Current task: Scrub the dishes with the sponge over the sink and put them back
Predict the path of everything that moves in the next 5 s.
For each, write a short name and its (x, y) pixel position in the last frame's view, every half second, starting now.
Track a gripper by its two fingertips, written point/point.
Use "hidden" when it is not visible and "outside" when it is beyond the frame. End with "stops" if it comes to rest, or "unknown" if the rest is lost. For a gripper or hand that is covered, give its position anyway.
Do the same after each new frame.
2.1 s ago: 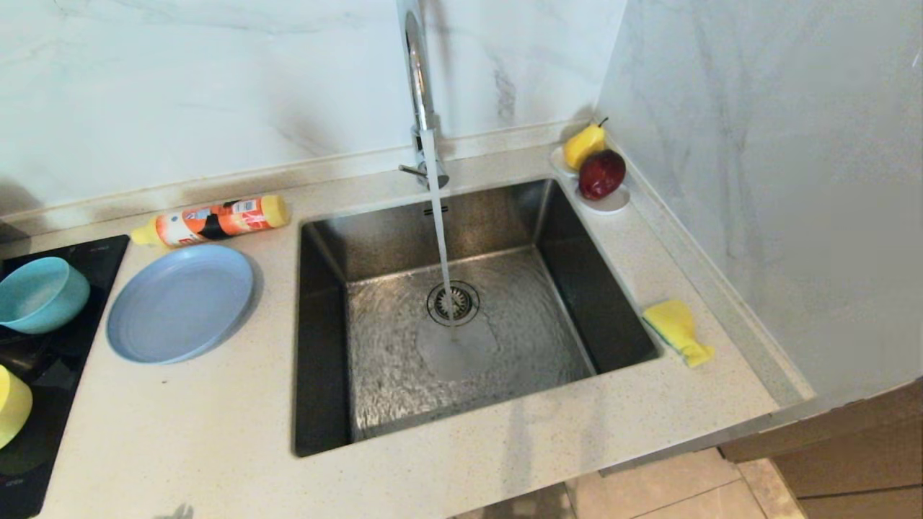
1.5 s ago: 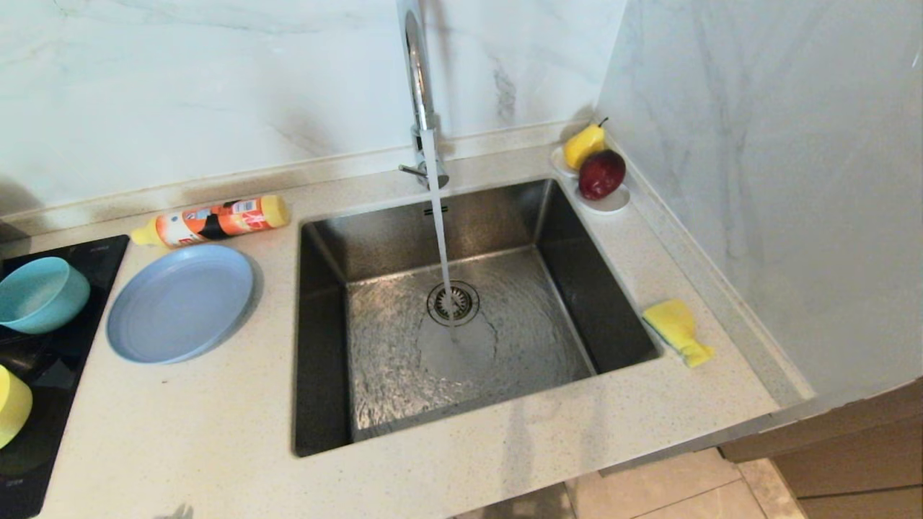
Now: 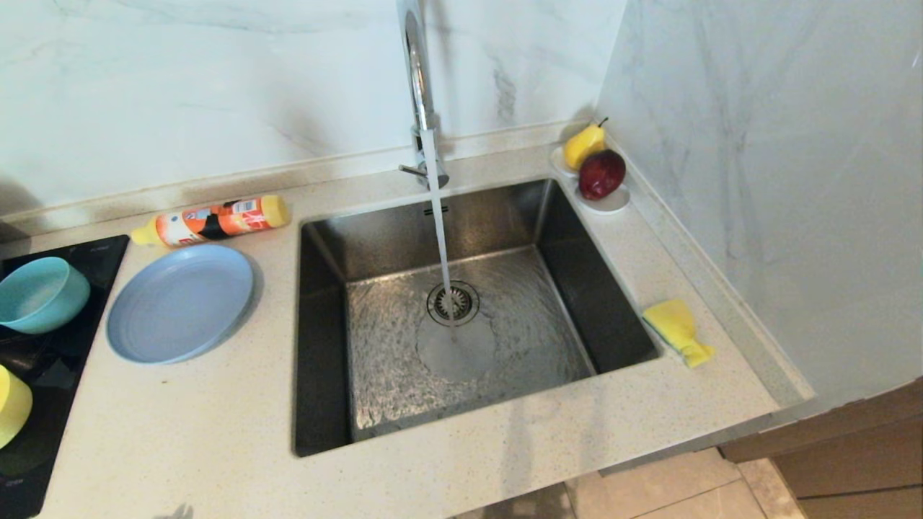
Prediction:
robot's left gripper: outside outside outside outside outside outside outside (232, 175)/(233, 174) (341, 220)/(342, 219) (368, 240)/(368, 240) (385, 231)/(386, 230)

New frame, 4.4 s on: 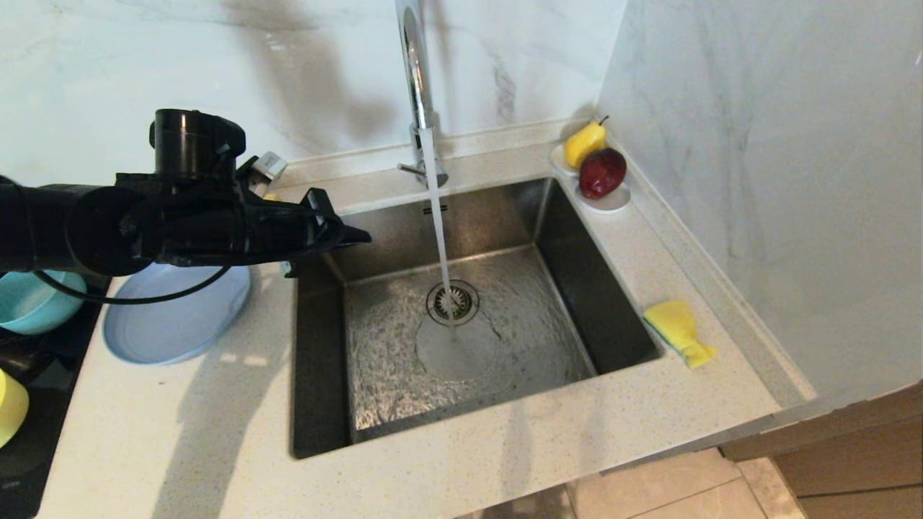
robot's left gripper: (362, 237)/(363, 236) (382, 232)/(383, 232) (394, 221)/(394, 220) (394, 200)/(394, 199) (396, 188)/(396, 187) (399, 173)/(400, 172) (401, 173)/(402, 173) (399, 156)/(399, 155) (399, 175)/(399, 175) (398, 161)/(399, 160) (406, 163)/(406, 163)

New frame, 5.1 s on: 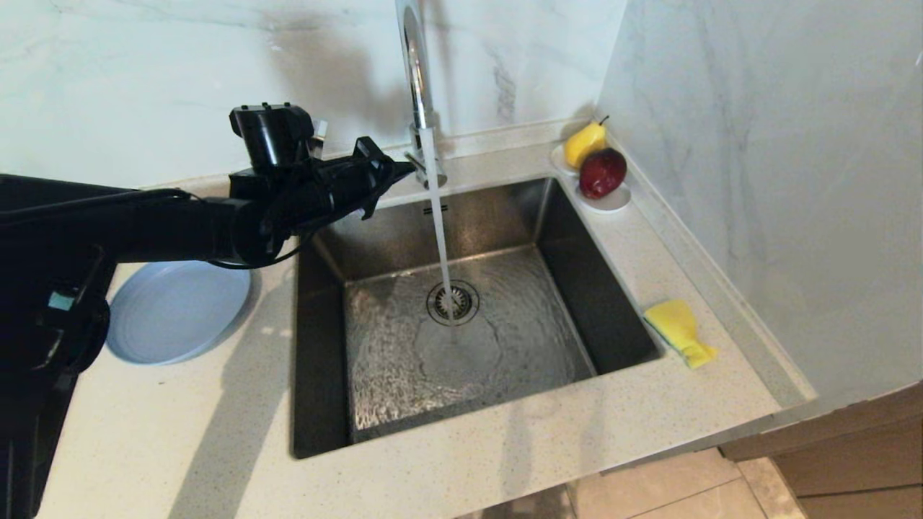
robot's left gripper: (408, 167)/(408, 167) (409, 161)/(410, 160) (411, 162)/(411, 162) (398, 155)/(398, 154) (393, 151)/(393, 150) (364, 153)/(364, 152) (214, 172)/(215, 172) outside outside outside outside

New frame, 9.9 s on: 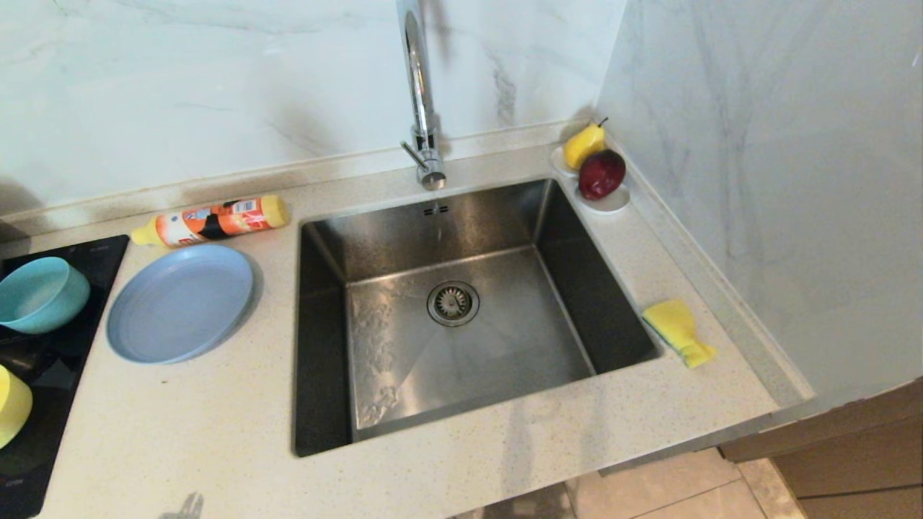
robot's left gripper: outside outside outside outside outside outside outside outside outside outside outside/(18, 405)

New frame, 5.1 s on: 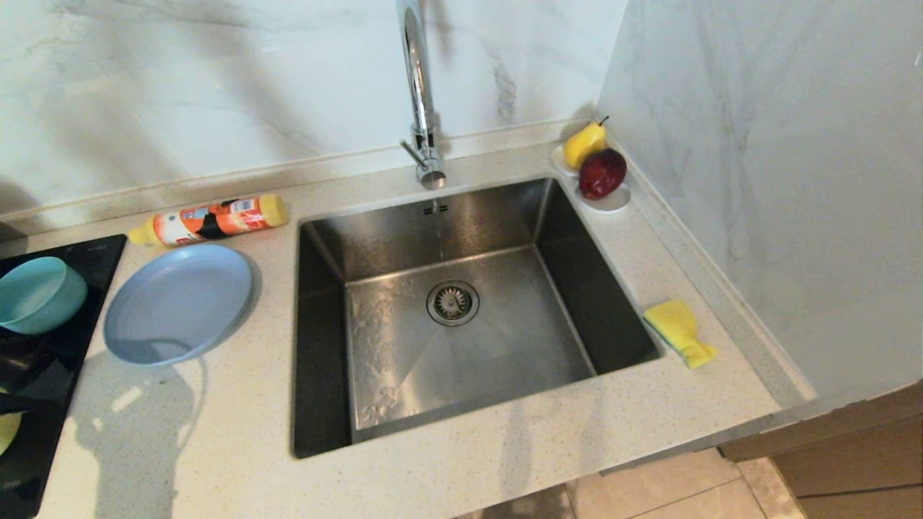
yellow bowl: (0, 418) (0, 425) hidden hidden (6, 355) (40, 302) (124, 285) (137, 284) (149, 282) (164, 281) (176, 281)
robot's left gripper: outside/(20, 405) outside/(4, 424) outside outside (3, 328)/(4, 327) (68, 276)/(69, 276) (151, 269)/(152, 269) (183, 265)/(184, 265) (186, 273)/(187, 272) (210, 281)/(211, 281) (216, 281)/(217, 281)

